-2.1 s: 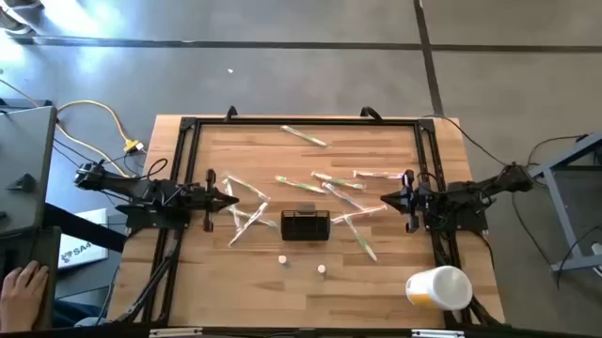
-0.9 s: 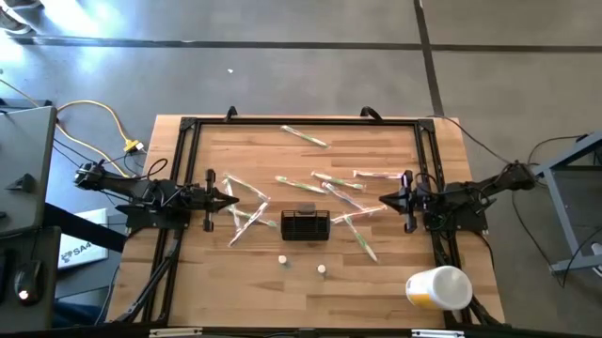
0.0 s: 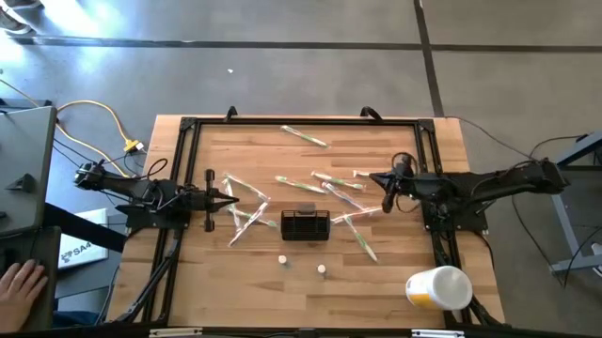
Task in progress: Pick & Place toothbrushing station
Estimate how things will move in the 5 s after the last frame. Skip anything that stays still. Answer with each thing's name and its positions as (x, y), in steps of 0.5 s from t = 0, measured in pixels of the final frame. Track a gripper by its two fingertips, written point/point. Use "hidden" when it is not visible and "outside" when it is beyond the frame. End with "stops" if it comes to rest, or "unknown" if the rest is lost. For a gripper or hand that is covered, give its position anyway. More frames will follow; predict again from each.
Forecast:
purple toothbrush in clear wrapper: (380, 175) (380, 175) (380, 175) (380, 175) (380, 175) (380, 175) (380, 175) (380, 177) (381, 180) hidden (374, 147)
robot's left gripper: (239, 202)/(239, 202) (239, 202)/(239, 202) (239, 202)/(239, 202) (239, 202)/(239, 202) (239, 202)/(239, 202) (239, 204)/(239, 204) (239, 199)/(239, 206) (238, 206)/(237, 214) (238, 206)/(237, 214) (236, 203)/(234, 210) (236, 190)/(235, 197)
robot's right gripper: (368, 175)/(368, 175) (344, 143)/(344, 143) (333, 141)/(336, 137) (365, 166)/(372, 158) (373, 171)/(378, 164) (376, 174)/(381, 168) (372, 179)/(377, 171) (371, 182)/(374, 175) (377, 175)/(377, 174) (376, 155)/(376, 154) (362, 150)/(362, 149)

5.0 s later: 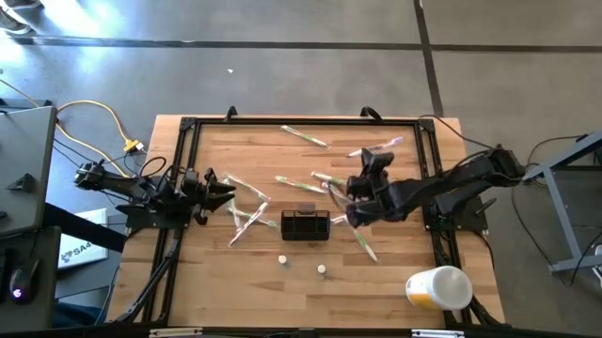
purple toothbrush in clear wrapper: (374, 147) (349, 155) (310, 168) (283, 192) (280, 198) (277, 192) (278, 182) (278, 186) (277, 187) stops
robot's left gripper: (236, 190)/(235, 197) (233, 185)/(231, 191) (236, 184)/(235, 190) (233, 182)/(234, 191) (241, 201)/(242, 209) (243, 203)/(246, 209) (265, 206)/(268, 209) (274, 206)/(277, 208) (273, 213)/(276, 213) (278, 212)/(279, 213) (279, 211)/(279, 211)
robot's right gripper: (362, 150)/(362, 149) (341, 161)/(341, 160) (300, 175)/(300, 174) (283, 193)/(283, 192) (282, 194)/(282, 193) (283, 182)/(283, 181) (281, 175)/(280, 174) (280, 181)/(280, 180) (278, 177)/(277, 176) (277, 175)/(276, 175) (279, 183)/(275, 178)

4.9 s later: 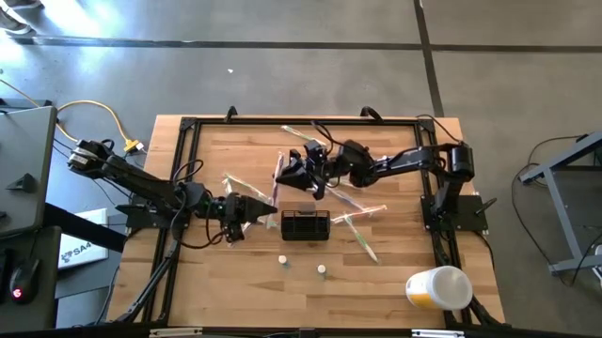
purple toothbrush in clear wrapper: (275, 191) (274, 192) (250, 205) (243, 197) (246, 197) (251, 200) (261, 200) (273, 198) (279, 196) (279, 192) (280, 190)
robot's left gripper: (279, 211)/(279, 211) (271, 213)/(272, 213) (249, 207)/(249, 208) (252, 190)/(252, 190) (263, 191)/(263, 192) (263, 202)/(263, 202) (277, 194)/(277, 195) (292, 193)/(293, 193) (294, 191)/(295, 191) (294, 187)/(295, 187) (296, 182)/(296, 183)
robot's right gripper: (277, 180)/(274, 177) (286, 182)/(280, 176) (295, 185)/(288, 179) (315, 191)/(310, 186) (315, 163)/(316, 158) (316, 170)/(320, 160) (301, 190)/(303, 173) (297, 198)/(298, 185) (295, 199)/(295, 186) (291, 198)/(291, 184) (289, 191)/(289, 182)

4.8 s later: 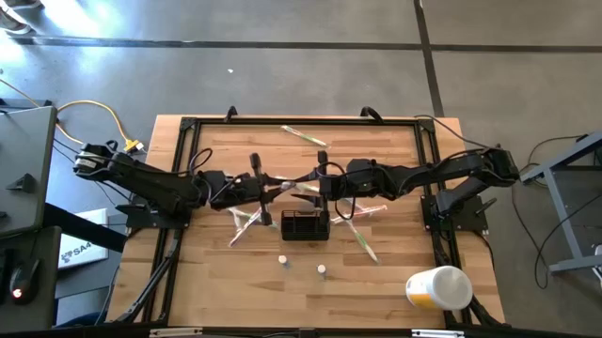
purple toothbrush in clear wrapper: (280, 191) (281, 190) (281, 190) (300, 183) (319, 177) (339, 171) (346, 181) (330, 198) (321, 207) (317, 210) (317, 214)
robot's left gripper: (296, 182)/(296, 183) (296, 182)/(296, 183) (296, 182)/(296, 184) (295, 181)/(297, 191) (285, 165)/(289, 177) (262, 156)/(267, 166) (251, 157)/(256, 167) (254, 167)/(258, 176) (257, 177)/(259, 187) (259, 182)/(260, 192) (259, 184)/(260, 193)
robot's right gripper: (290, 194)/(290, 184) (288, 190)/(288, 182) (288, 183)/(288, 181) (288, 180)/(288, 178) (297, 173)/(297, 171) (332, 167)/(332, 166) (340, 177)/(340, 176) (325, 197)/(324, 195) (315, 206)/(315, 204) (310, 205)/(310, 204) (312, 211)/(312, 210)

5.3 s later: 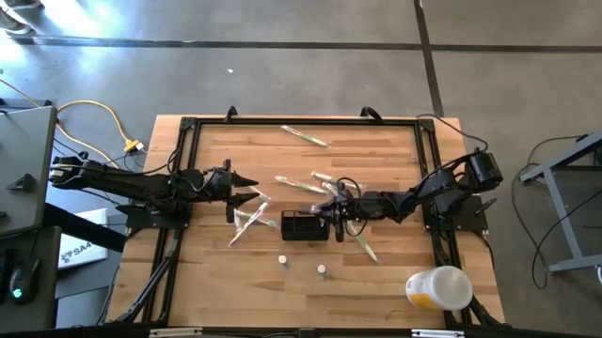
robot's left gripper: (259, 184)/(260, 193) (259, 186)/(260, 196) (259, 186)/(260, 196) (259, 187)/(260, 197) (258, 190)/(259, 200) (259, 197)/(258, 206) (265, 212)/(262, 222) (273, 240)/(269, 251) (278, 255)/(273, 266) (279, 250)/(273, 267) (277, 253)/(271, 271)
robot's right gripper: (312, 213)/(312, 210) (312, 216)/(313, 209) (319, 215)/(320, 202) (331, 211)/(333, 198) (338, 217)/(339, 203) (342, 231)/(341, 216) (345, 235)/(344, 220) (346, 234)/(345, 220) (347, 241)/(345, 227) stops

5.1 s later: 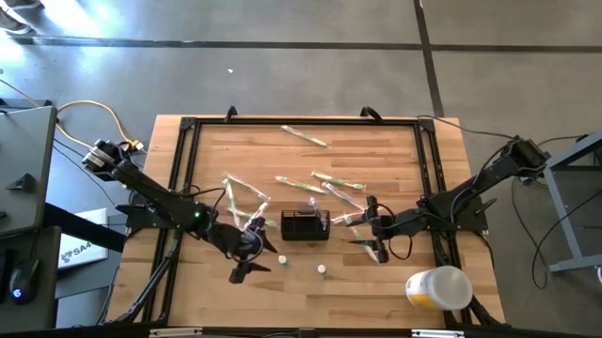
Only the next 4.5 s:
robot's left gripper: (277, 253)/(272, 270) (284, 258)/(279, 272) (290, 256)/(284, 269) (285, 256)/(279, 268) (288, 255)/(281, 267) stops

